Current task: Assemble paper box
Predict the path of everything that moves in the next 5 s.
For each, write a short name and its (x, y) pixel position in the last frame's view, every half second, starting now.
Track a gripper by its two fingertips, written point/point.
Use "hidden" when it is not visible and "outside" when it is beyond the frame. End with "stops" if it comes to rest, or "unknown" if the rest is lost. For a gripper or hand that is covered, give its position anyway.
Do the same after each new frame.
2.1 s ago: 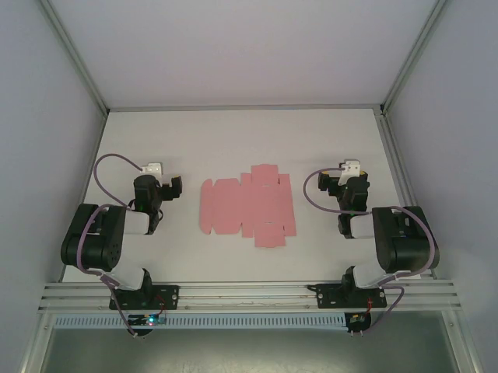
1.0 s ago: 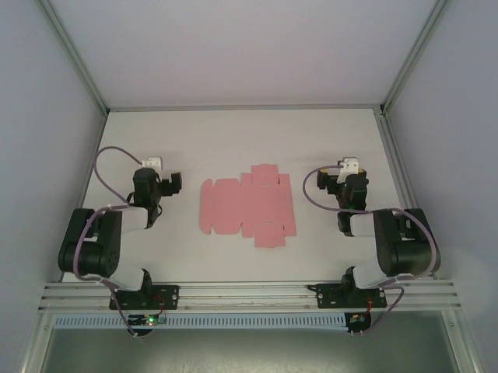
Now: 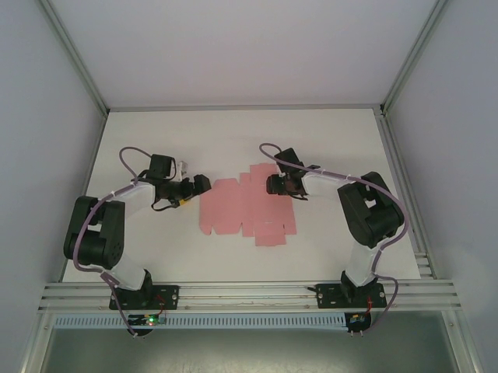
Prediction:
pink paper box: (250, 205) (250, 203) (249, 200) (251, 192) (253, 184) (260, 179) (258, 176) (256, 180) (258, 191) (251, 198) (250, 192)
left gripper: (206, 191)/(189, 202) (213, 192)/(200, 200) (230, 190)/(225, 192) (228, 189)/(225, 191) (227, 188)/(224, 190) (222, 187)/(218, 189) (220, 183)/(216, 184) (206, 176)/(196, 180) (174, 164)/(148, 175) (170, 159)/(137, 168) (197, 162)/(171, 164)
right gripper: (272, 189)/(280, 187) (271, 186)/(280, 185) (270, 185)/(279, 183) (281, 188)/(294, 184) (293, 192)/(309, 185) (294, 192)/(306, 185) (294, 189)/(300, 188) (291, 186)/(295, 187) (287, 180)/(290, 182) (273, 166)/(273, 164) (261, 159)/(261, 156)

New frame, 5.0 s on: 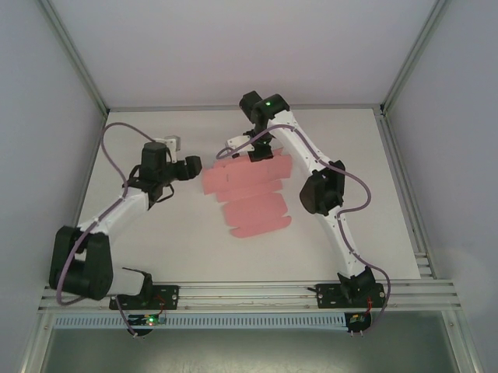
pink paper box: (250, 192) (251, 196) (252, 197) (253, 198) (253, 198) (244, 191) (225, 182) (225, 174) (223, 167) (221, 167) (219, 170)
left gripper: (197, 162)/(171, 164) (213, 166)/(202, 165) (221, 166)/(215, 163) (228, 167)/(226, 163) (231, 168)/(228, 165) (230, 164)/(228, 162) (234, 157)/(229, 155) (235, 155)/(224, 152) (203, 158)/(186, 154) (194, 158)/(178, 152) (199, 157)/(190, 151)
right gripper: (261, 159)/(261, 156) (264, 162)/(264, 159) (266, 163)/(266, 160) (267, 163)/(267, 160) (266, 164)/(266, 161) (259, 162)/(260, 159) (248, 160)/(251, 158) (249, 158)/(251, 156) (250, 154)/(252, 152) (248, 154)/(251, 152) (246, 156)/(248, 154)

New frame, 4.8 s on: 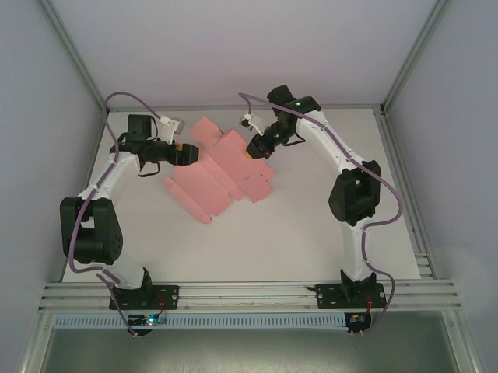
pink paper box: (219, 169) (219, 170) (222, 175) (229, 183) (235, 189) (238, 185) (245, 193) (249, 189) (248, 188) (247, 188) (253, 190)
left gripper: (198, 157)/(185, 148) (202, 157)/(196, 155) (205, 164)/(200, 162) (225, 175)/(216, 169) (233, 180)/(215, 173) (187, 160)/(146, 165) (171, 165)/(138, 173) (181, 159)/(157, 168) (190, 158)/(172, 166) (197, 159)/(184, 165) (216, 177)/(210, 179)
right gripper: (247, 156)/(249, 154) (245, 156)/(247, 154) (247, 158)/(250, 155) (253, 164)/(255, 162) (256, 169)/(258, 166) (253, 164)/(254, 161) (250, 171)/(250, 168) (253, 166)/(253, 163) stops

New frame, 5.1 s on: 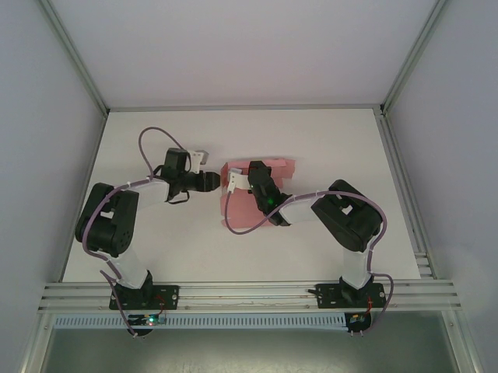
pink paper box: (254, 190) (256, 194) (258, 196) (256, 200) (254, 204) (252, 208) (253, 208) (253, 204) (252, 202) (248, 191) (247, 185)
left gripper: (220, 181)/(215, 182) (230, 185)/(226, 185) (233, 190)/(229, 189) (231, 196)/(228, 194) (230, 202)/(227, 199) (228, 202)/(225, 199) (232, 196)/(229, 194) (234, 191)/(231, 189) (235, 188)/(232, 186) (231, 179)/(228, 177) (227, 166)/(224, 165)
right gripper: (257, 169)/(257, 165) (258, 171)/(258, 167) (260, 173)/(260, 169) (258, 179)/(258, 175) (256, 185)/(257, 181) (255, 187)/(257, 183) (255, 187)/(257, 183) (257, 185)/(259, 181) (260, 183)/(261, 179) (257, 174)/(279, 149) (278, 151)/(314, 133)

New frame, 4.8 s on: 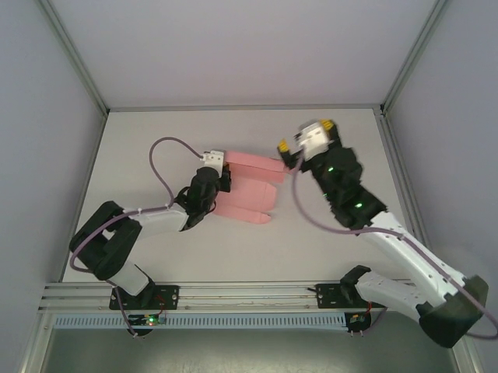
pink paper box: (247, 185) (245, 185) (247, 186) (245, 182) (242, 177) (242, 167) (243, 159) (243, 159) (243, 160) (243, 160) (246, 169)
left gripper: (228, 169)/(225, 168) (226, 162)/(222, 161) (229, 161)/(225, 160) (223, 160)/(219, 159) (217, 159)/(214, 159) (214, 153)/(210, 152) (212, 148)/(209, 147) (213, 148)/(209, 147) (213, 148)/(209, 147) (213, 148)/(209, 148) (222, 154)/(217, 152)
right gripper: (282, 143)/(327, 122) (272, 163)/(295, 148) (267, 165)/(287, 149) (276, 165)/(306, 146) (285, 165)/(325, 144) (286, 160)/(312, 151) (281, 151)/(294, 152) (273, 147)/(284, 148) (267, 148)/(277, 146) (260, 149)/(271, 145) (291, 148)/(309, 143)

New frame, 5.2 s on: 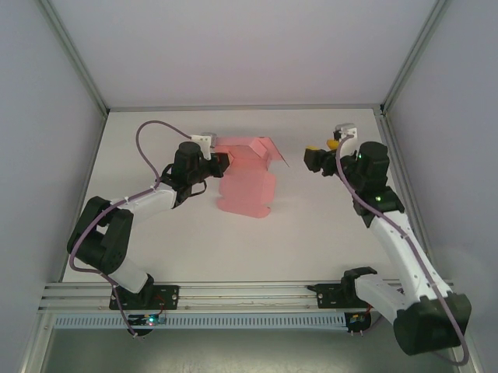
pink paper box: (247, 174) (246, 180) (244, 180) (244, 178) (250, 174) (255, 172) (257, 172) (255, 171) (250, 176) (244, 182) (229, 190)
left gripper: (226, 156)/(221, 154) (230, 159)/(224, 156) (229, 159)/(224, 156) (227, 157)/(222, 154) (227, 157)/(222, 155) (231, 156)/(226, 153) (236, 156)/(231, 154) (235, 156)/(231, 154) (238, 156)/(234, 154) (242, 160)/(240, 158) (241, 178)/(240, 176)
right gripper: (307, 148)/(328, 142) (273, 160)/(283, 148) (258, 168)/(266, 156) (251, 161)/(260, 153) (259, 159)/(274, 150) (262, 153)/(281, 145) (261, 152)/(281, 145) (260, 157)/(287, 145) (279, 161)/(314, 148) (314, 158)/(344, 158) (315, 162)/(345, 160)

